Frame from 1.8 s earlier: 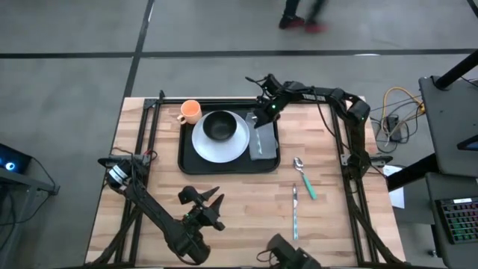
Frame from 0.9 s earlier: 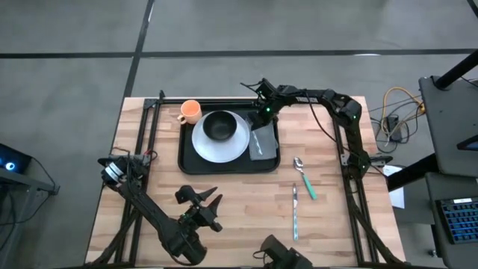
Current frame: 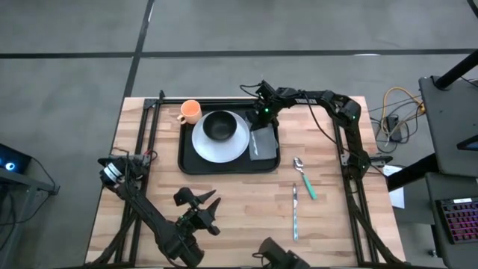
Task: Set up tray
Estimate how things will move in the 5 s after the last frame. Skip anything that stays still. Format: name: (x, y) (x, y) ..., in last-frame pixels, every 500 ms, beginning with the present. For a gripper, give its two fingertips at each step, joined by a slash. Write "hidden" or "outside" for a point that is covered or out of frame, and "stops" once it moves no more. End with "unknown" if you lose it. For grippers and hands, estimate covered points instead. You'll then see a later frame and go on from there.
robot's left gripper: (216, 191)/(220, 196) (215, 190)/(219, 196) (214, 191)/(218, 197) (214, 191)/(218, 197) (210, 190)/(214, 196) (184, 158)/(189, 164) (172, 144)/(176, 149) (170, 144)/(174, 150) (172, 158)/(174, 164) (164, 172)/(165, 179) (172, 149)/(175, 155)
robot's right gripper: (250, 131)/(250, 131) (252, 132)/(252, 132) (253, 132)/(254, 133) (254, 125)/(258, 125) (290, 146)/(294, 144) (292, 185)/(298, 184) (284, 209)/(291, 208) (290, 217)/(297, 216) stops

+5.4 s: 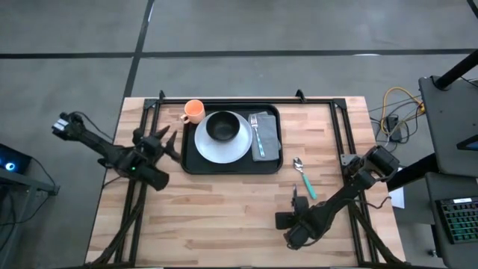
silver knife: (295, 211) (299, 202) (286, 154) (273, 141) (265, 134) (263, 135) stops
robot's right gripper: (290, 221)/(296, 221) (299, 214)/(299, 214) (286, 170)/(286, 170) (270, 141)/(270, 141) (265, 141)/(265, 141) (264, 143)/(265, 143) (262, 147)/(264, 147) (256, 143)/(260, 142) (294, 165)/(300, 162) (302, 177)/(310, 175) (302, 183)/(307, 181)

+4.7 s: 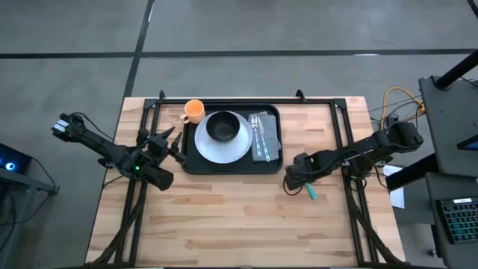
spoon with teal handle: (305, 178) (302, 178) (279, 152) (272, 144) (271, 141) stops
robot's left gripper: (176, 128)/(181, 131) (176, 128)/(182, 131) (176, 128)/(182, 131) (176, 128)/(182, 132) (177, 129)/(182, 133) (177, 129)/(183, 133) (174, 124)/(180, 128) (204, 138)/(206, 144) (190, 142)/(191, 148) (183, 142)/(185, 148) (185, 143)/(187, 149)
robot's right gripper: (299, 180)/(305, 178) (303, 184)/(305, 184) (278, 153)/(279, 152) (264, 139)/(265, 139) (269, 141)/(270, 141) (266, 141)/(272, 140) (258, 136)/(262, 131) (261, 149)/(261, 143) (278, 168)/(275, 162) (287, 162)/(284, 156) (302, 165)/(300, 159)

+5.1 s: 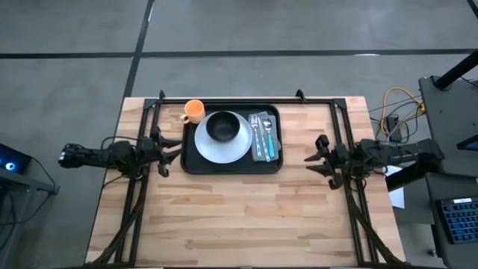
robot's left gripper: (185, 143)/(187, 149) (186, 158)/(186, 164) (186, 163)/(184, 169) (187, 160)/(187, 166) (185, 157)/(184, 164) (188, 161)/(187, 168) (189, 157)/(189, 163) (192, 150)/(193, 156) (194, 154)/(195, 160) stops

